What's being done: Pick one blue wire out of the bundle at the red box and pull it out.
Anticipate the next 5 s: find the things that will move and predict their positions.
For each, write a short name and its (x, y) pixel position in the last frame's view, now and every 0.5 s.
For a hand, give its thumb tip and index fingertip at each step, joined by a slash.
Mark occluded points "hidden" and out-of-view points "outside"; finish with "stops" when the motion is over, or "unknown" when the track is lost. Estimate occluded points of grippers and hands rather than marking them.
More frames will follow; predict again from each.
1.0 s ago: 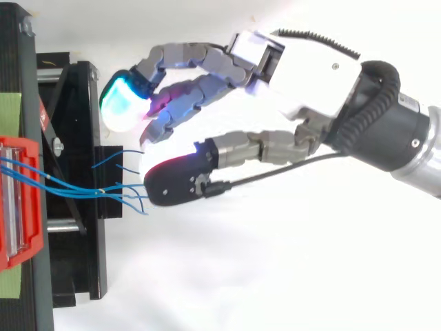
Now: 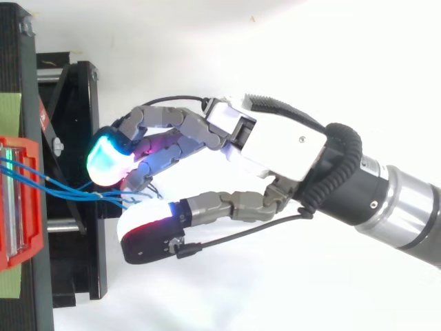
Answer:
blue wire: (96, 192) (98, 192) (101, 194) (104, 195) (107, 194) (115, 193) (123, 193) (120, 194) (121, 194) (131, 188) (146, 172)
robot hand with glowing fingertips: (121, 233)/(105, 181) (110, 238)/(97, 195) (99, 230)/(88, 205) (94, 220)/(85, 207) (95, 214)/(85, 206) (99, 222)/(87, 206) (102, 235)/(88, 207) (95, 209)/(89, 208) (98, 207)/(95, 209) (131, 202)/(130, 205) (170, 189)/(173, 193)

